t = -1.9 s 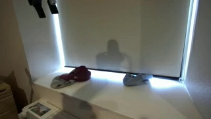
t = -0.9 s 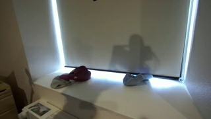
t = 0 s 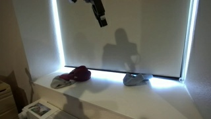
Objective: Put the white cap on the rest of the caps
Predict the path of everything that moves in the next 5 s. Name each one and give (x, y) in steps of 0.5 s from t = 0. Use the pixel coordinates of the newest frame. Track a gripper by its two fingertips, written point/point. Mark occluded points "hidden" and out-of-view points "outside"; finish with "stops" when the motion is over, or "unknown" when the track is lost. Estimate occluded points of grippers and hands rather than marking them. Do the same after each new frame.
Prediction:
gripper: (106, 25)/(103, 27) (115, 49)/(116, 50) (116, 51)/(117, 52) (131, 44)/(136, 42) (143, 42)/(149, 39) (131, 57)/(137, 56) (128, 71)/(135, 73) (126, 73)/(136, 73) (132, 82)/(146, 81) (114, 55)/(127, 53) (105, 56)/(116, 54)

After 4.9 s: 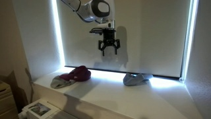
light grey-white cap: (137, 80) (137, 80) (137, 80) (137, 80) (137, 80) (137, 80) (137, 80) (137, 80) (136, 80) (135, 78) (129, 69)
gripper: (104, 56)/(116, 55) (107, 55)/(119, 54) (116, 60)/(127, 60) (121, 58)/(131, 59) (130, 66)/(142, 68) (132, 69)/(144, 70) (135, 81)/(148, 83) (137, 82)/(146, 83) (140, 83)/(142, 84) (140, 82)/(142, 82) (121, 61)/(122, 61)

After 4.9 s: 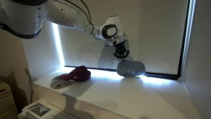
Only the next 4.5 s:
light grey-white cap: (131, 69) (118, 69) (105, 69) (94, 71) (83, 68) (76, 57) (79, 45) (80, 44) (75, 51) (75, 67)
gripper: (124, 63)/(125, 63) (111, 51)/(112, 51) (107, 49)/(108, 48) (90, 60)/(91, 60) (73, 63)/(74, 62) (72, 46)/(73, 45) (75, 33)/(76, 33) (77, 34)/(77, 34) (72, 40)/(73, 39) (81, 49)/(84, 44)

